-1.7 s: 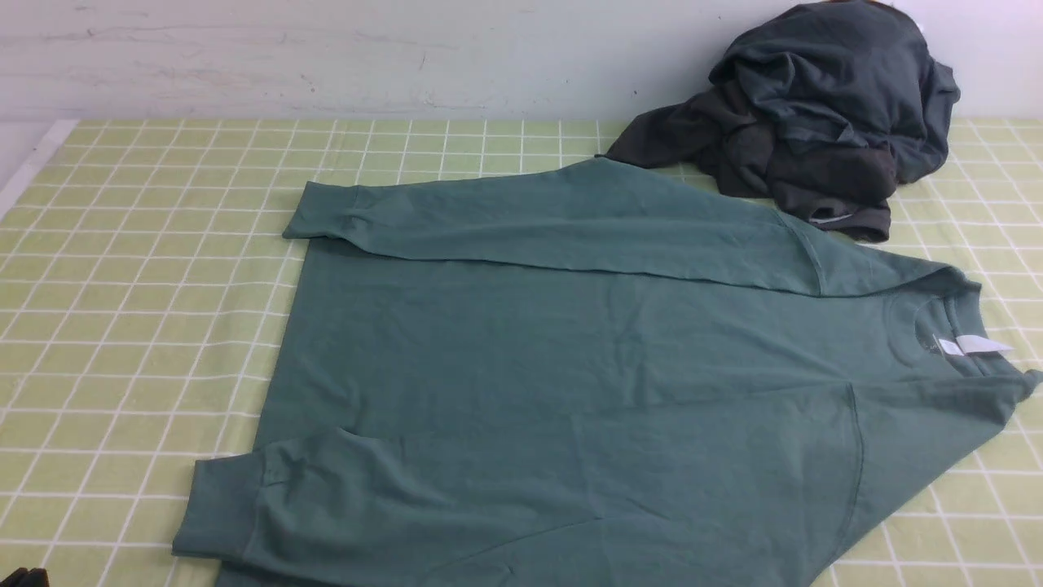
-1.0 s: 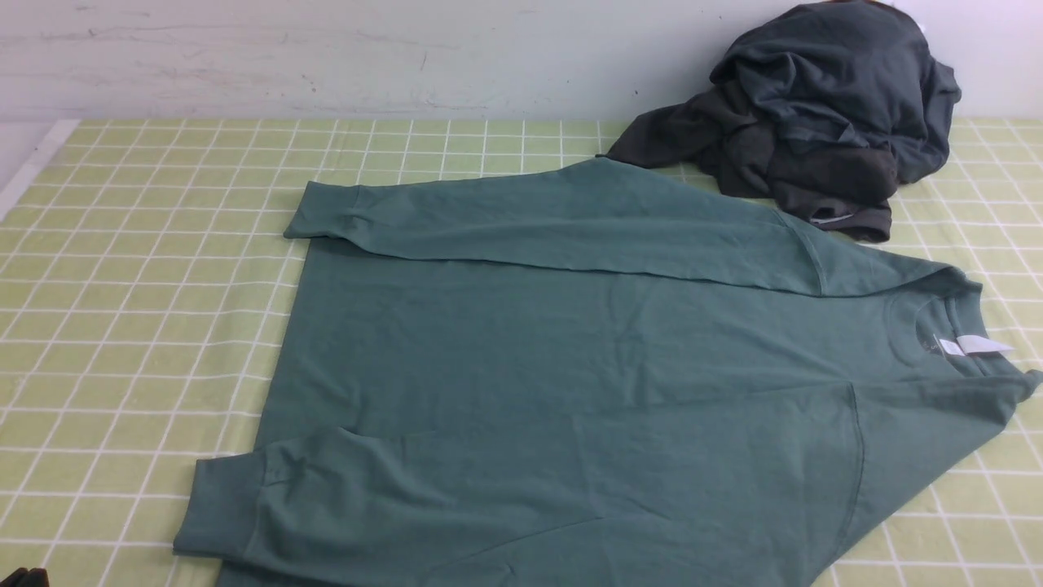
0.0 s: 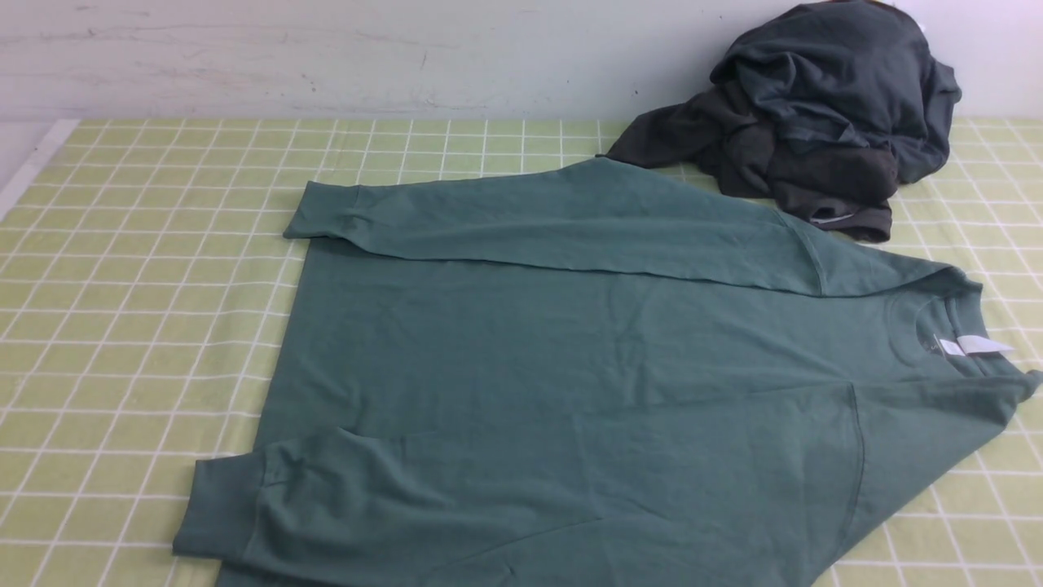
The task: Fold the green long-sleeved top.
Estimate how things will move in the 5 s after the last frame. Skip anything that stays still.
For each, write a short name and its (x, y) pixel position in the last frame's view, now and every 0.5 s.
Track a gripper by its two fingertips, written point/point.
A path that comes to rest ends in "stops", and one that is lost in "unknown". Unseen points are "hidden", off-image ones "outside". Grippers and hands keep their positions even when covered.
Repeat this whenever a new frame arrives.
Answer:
robot's left gripper: outside outside (152, 476)/(153, 477) (188, 463)/(232, 461) (233, 474)/(238, 474) (276, 204)/(280, 205) (291, 278)/(309, 283) (287, 260)/(322, 267) (282, 313)/(316, 319) (280, 310)/(314, 317) (288, 271)/(321, 278)
robot's right gripper: outside outside (999, 419)/(999, 419) (890, 471)/(890, 471) (878, 470)/(878, 470) (878, 468)/(878, 468) (877, 464)/(877, 464) (822, 403)/(840, 397) (824, 384)/(868, 382) (853, 392)/(855, 392) (911, 357)/(913, 357)

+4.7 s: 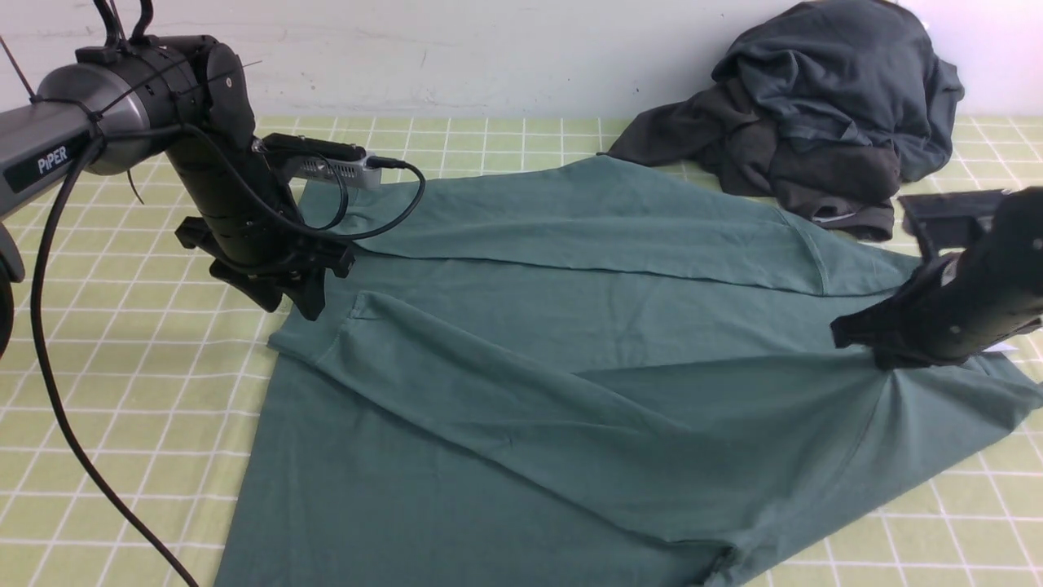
robot's left gripper: (279, 303)/(313, 310) (289, 225)/(324, 228) (285, 211)/(336, 207) (306, 222)/(309, 222) (281, 194)/(296, 195) (300, 232)/(304, 232) (304, 188)/(307, 189) (296, 387)/(298, 387) (241, 323)/(266, 330) (251, 558)/outside outside
robot's right gripper: (885, 361)/(885, 361) (912, 373)/(925, 372) (760, 405)/(781, 396) (740, 434)/(753, 426) (769, 402)/(783, 393) (781, 442)/(794, 433) (814, 375)/(828, 364) (816, 408)/(830, 396) (846, 398)/(868, 390) (770, 464)/(788, 450) (744, 495)/(759, 479)

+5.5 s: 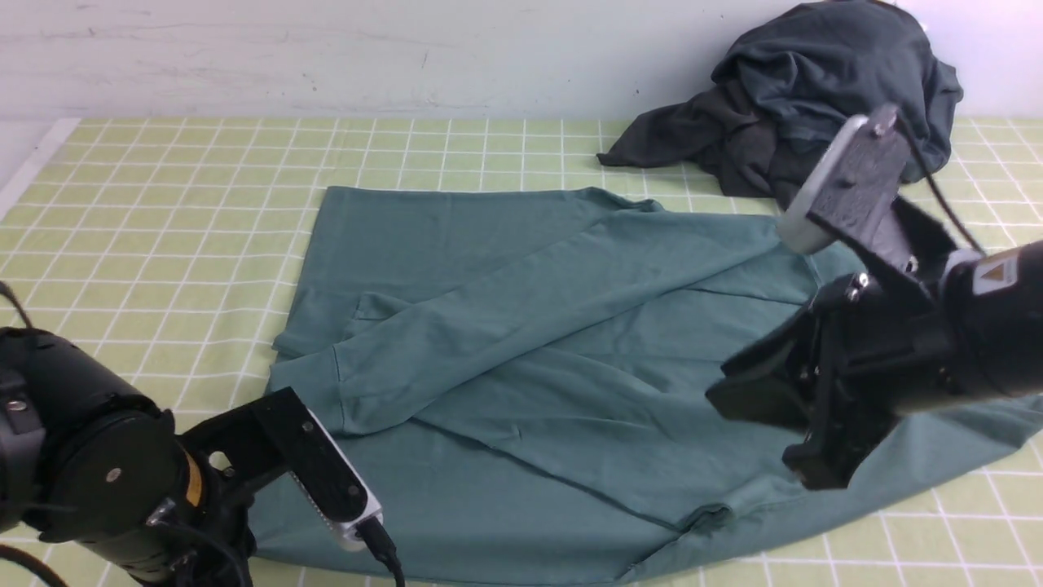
green long-sleeved top: (603, 385) (598, 390) (595, 390) (595, 350) (595, 310) (601, 289) (610, 282) stops
robot's left gripper: (224, 569)/(225, 570) (217, 576)/(217, 576) (219, 582)/(219, 582) (225, 581)/(225, 581) (182, 341)/(183, 342) (290, 147)/(291, 147) (276, 142)/(319, 152) (299, 97)/(310, 99) (386, 122)/(386, 122) (180, 259)/(180, 259) (131, 507)/(131, 507)
robot's right gripper: (723, 401)/(735, 381) (847, 492)/(836, 457) (907, 502)/(895, 470) (902, 503)/(901, 500) (881, 334)/(882, 333) (828, 201)/(828, 201) (854, 211)/(885, 195) (697, 226)/(697, 226) (641, 173)/(645, 172) (777, 81)/(803, 76) (940, 313)/(991, 317)

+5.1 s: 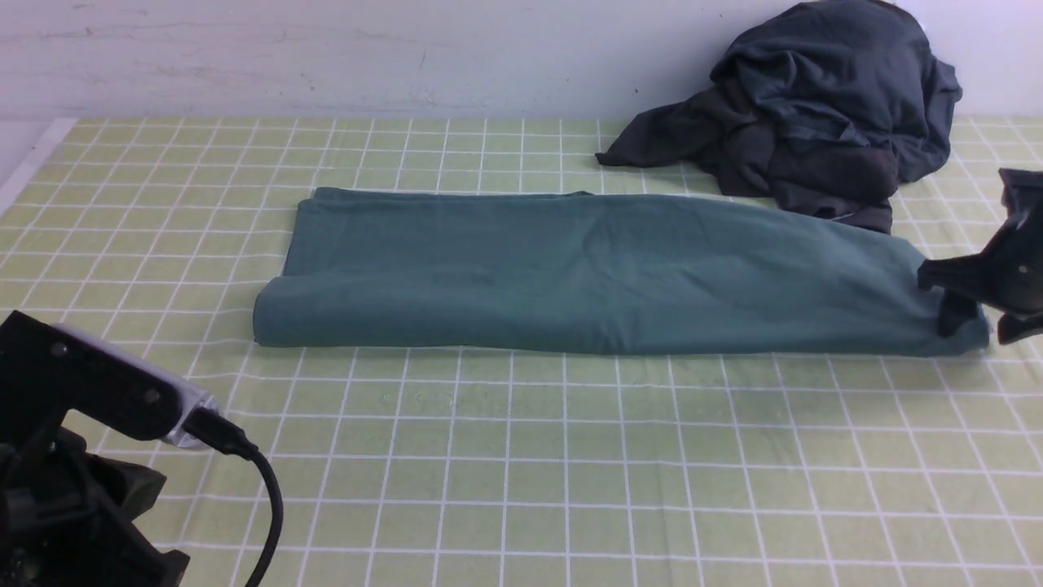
green long-sleeved top: (616, 277) (616, 277) (717, 274) (646, 269) (592, 289) stops
robot's left gripper: (145, 489)/(145, 490) (151, 475)/(151, 475) (167, 490)/(167, 490) (175, 464)/(175, 464) (173, 474)/(173, 474) (173, 472)/(174, 472) (136, 421)/(137, 421) (42, 449)/(43, 449) (41, 465)/(42, 466) stops
robot's right gripper: (943, 333)/(993, 340) (948, 332)/(956, 333) outside (664, 75)/(670, 73) (452, 199)/(477, 187) (446, 267)/(459, 262) (446, 108)/(453, 105) outside (775, 148)/(785, 139) (728, 499)/(732, 492) (907, 486)/(914, 481)

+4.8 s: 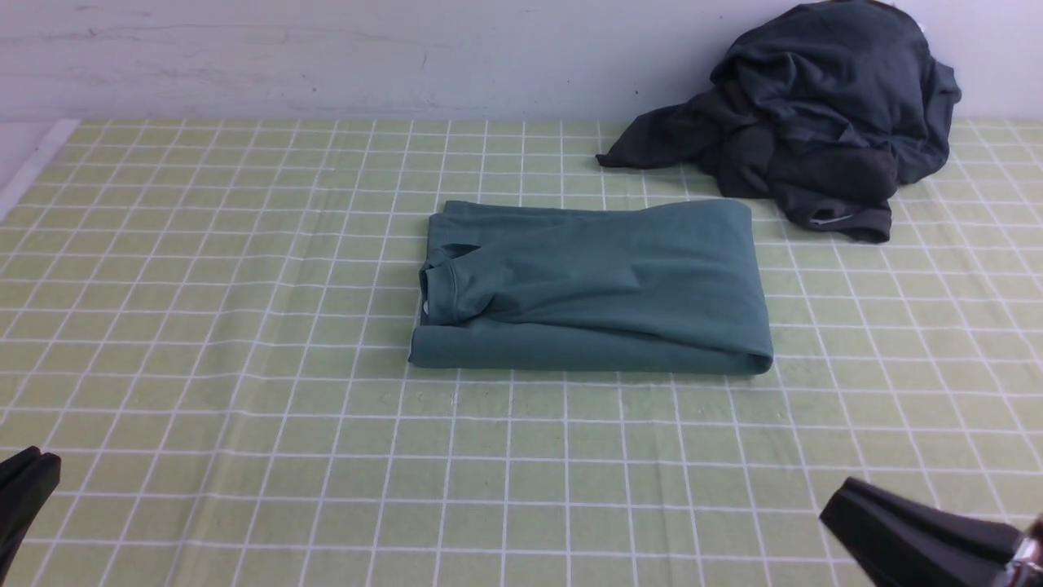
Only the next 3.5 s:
robot's left gripper: (43, 471)/(44, 471) (43, 471)/(44, 471) (43, 471)/(44, 472) (43, 471)/(44, 472) (43, 471)/(44, 472) outside outside outside
robot's right gripper: (836, 499)/(841, 493) (1013, 508)/(1022, 506) outside outside stops

